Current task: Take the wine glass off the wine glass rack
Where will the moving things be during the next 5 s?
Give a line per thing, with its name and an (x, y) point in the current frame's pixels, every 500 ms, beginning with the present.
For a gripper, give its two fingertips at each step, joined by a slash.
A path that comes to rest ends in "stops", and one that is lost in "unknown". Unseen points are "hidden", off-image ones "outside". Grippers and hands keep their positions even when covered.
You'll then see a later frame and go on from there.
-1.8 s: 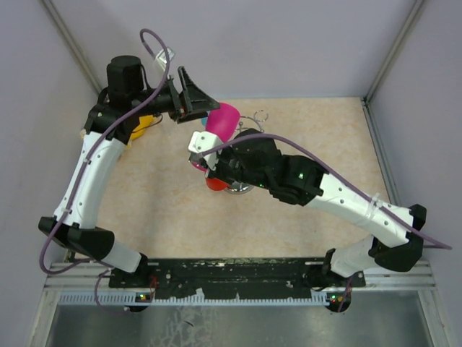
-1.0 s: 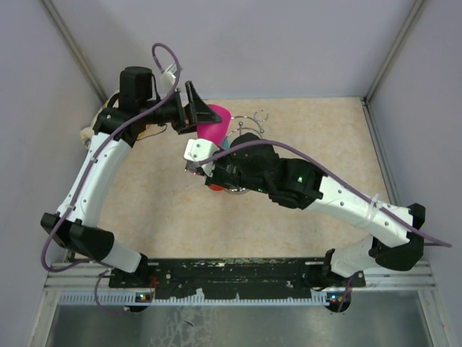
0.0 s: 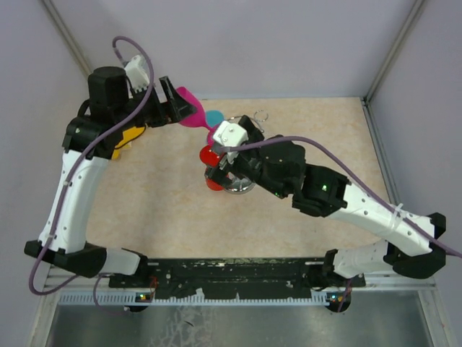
pink wine glass: (196, 115) (163, 124) (160, 137) (155, 140) (150, 142) stops
robot's left gripper: (176, 113)/(196, 109) (144, 112)/(169, 107) (144, 138)/(167, 132) (142, 134)/(165, 127) (139, 139)/(160, 131) (138, 143)/(158, 136) (134, 146)/(157, 137) (124, 123)/(148, 113) (165, 124)/(177, 118) (195, 151)/(203, 144) (202, 153)/(208, 146)
robot's right gripper: (208, 162)/(229, 130) (218, 160)/(243, 130) (223, 160)/(248, 131) (226, 159)/(250, 132) (227, 157)/(251, 132) (228, 154)/(253, 129) (228, 154)/(253, 129) (230, 144)/(257, 126) (242, 134)/(271, 123) stops

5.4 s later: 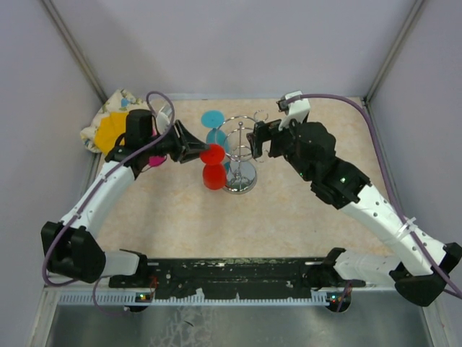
red wine glass: (213, 166) (209, 165) (215, 162) (217, 160) (214, 157) (210, 165) (201, 161) (194, 143) (198, 147) (201, 154) (203, 154)
robot's left gripper: (205, 153)/(209, 147) (207, 152)/(211, 146) (214, 151)/(214, 150) (215, 150)/(215, 150) (210, 148)/(210, 148) (207, 157)/(207, 157) (198, 159)/(198, 159) (187, 157)/(187, 157) (184, 177)/(184, 177) (183, 189)/(183, 189) (186, 190)/(186, 190)
robot's right gripper: (249, 133)/(278, 124) (251, 133)/(280, 124) (253, 132)/(283, 124) (255, 134)/(284, 125) (256, 135)/(286, 126) (255, 136)/(283, 128) (249, 142)/(276, 136) (240, 142)/(258, 142) (221, 131)/(220, 141) (211, 131)/(205, 143) (209, 128)/(201, 138)

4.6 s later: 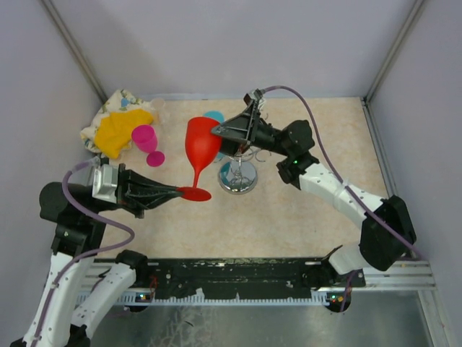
red wine glass: (201, 155) (204, 154) (211, 148) (218, 142) (259, 133) (297, 131) (336, 129) (336, 133) (333, 138) (330, 143) (329, 146)
robot's left gripper: (184, 190)/(184, 190) (187, 189)/(187, 189) (188, 187)/(188, 187) (185, 170)/(186, 206) (176, 170)/(182, 208) (181, 166)/(187, 200) (181, 146)/(195, 167) (178, 142)/(193, 162) (175, 142)/(191, 161) (171, 138)/(188, 153) (171, 132)/(188, 131)
robot's right gripper: (210, 130)/(204, 142) (207, 130)/(199, 141) (205, 132)/(199, 141) (215, 125)/(211, 131) (294, 87)/(305, 92) (319, 101)/(339, 109) (329, 117)/(349, 123) (328, 123)/(347, 130) (323, 125)/(346, 132) (323, 139)/(347, 146) (340, 124)/(366, 137)

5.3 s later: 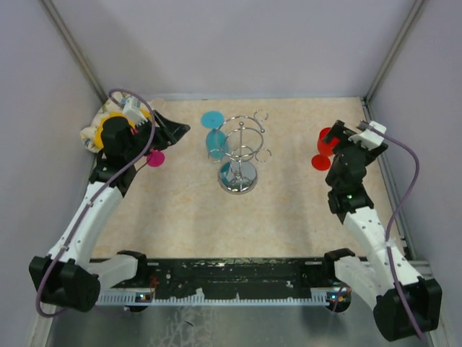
blue wine glass: (215, 134) (215, 134) (215, 134) (215, 134) (215, 134) (216, 134) (218, 133) (218, 130) (210, 124) (198, 98) (202, 91)
robot's left gripper: (179, 131)/(189, 126) (195, 126)/(200, 120) (198, 120)/(202, 115) (199, 121)/(204, 116) (204, 119)/(208, 114) (209, 117)/(211, 115) (215, 120)/(216, 118) (217, 116)/(217, 116) (201, 111)/(201, 111) (196, 91)/(196, 91) (182, 80)/(182, 80)
robot's right gripper: (340, 124)/(368, 138) (326, 127)/(355, 138) (332, 127)/(361, 139) (333, 127)/(361, 139) (335, 127)/(364, 139) (337, 127)/(365, 140) (337, 127)/(366, 140) (338, 127)/(366, 140) (338, 128)/(367, 140) (336, 128)/(365, 140) (287, 118)/(310, 119)

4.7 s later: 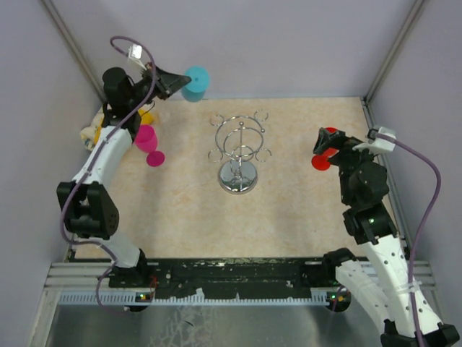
blue wine glass: (195, 85) (206, 95) (227, 120) (243, 131) (268, 126) (301, 113) (320, 115) (306, 141) (309, 158) (308, 163) (305, 164)
robot's left gripper: (189, 78)/(189, 78) (194, 117)/(194, 117) (205, 158)/(205, 158) (220, 162)/(220, 162) (230, 151)/(227, 168) (214, 136)/(215, 176) (210, 131)/(216, 169) (209, 130)/(217, 166) (209, 128)/(218, 163) (208, 127)/(219, 161) (208, 126)/(218, 159)
robot's right gripper: (322, 128)/(351, 136) (268, 117)/(276, 120) (257, 114)/(245, 121) (252, 113)/(239, 118) (247, 114)/(237, 119) (298, 96)/(302, 101) (322, 96)/(342, 105) (303, 133)/(326, 137) (302, 154)/(324, 157) (301, 152)/(323, 156) (297, 152)/(318, 156)

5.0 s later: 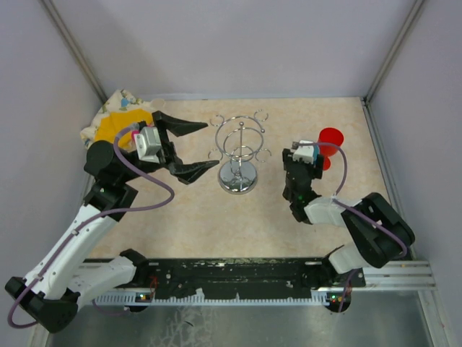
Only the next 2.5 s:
robot's left gripper: (208, 126)/(218, 159) (204, 124)/(217, 157) (203, 123)/(216, 157) (202, 123)/(215, 156) (201, 121)/(215, 153) (191, 110)/(212, 133)
robot's right gripper: (298, 153)/(319, 156) (294, 151)/(317, 155) (294, 152)/(318, 156) (295, 152)/(320, 156) (307, 145)/(335, 153) (309, 139)/(339, 147)

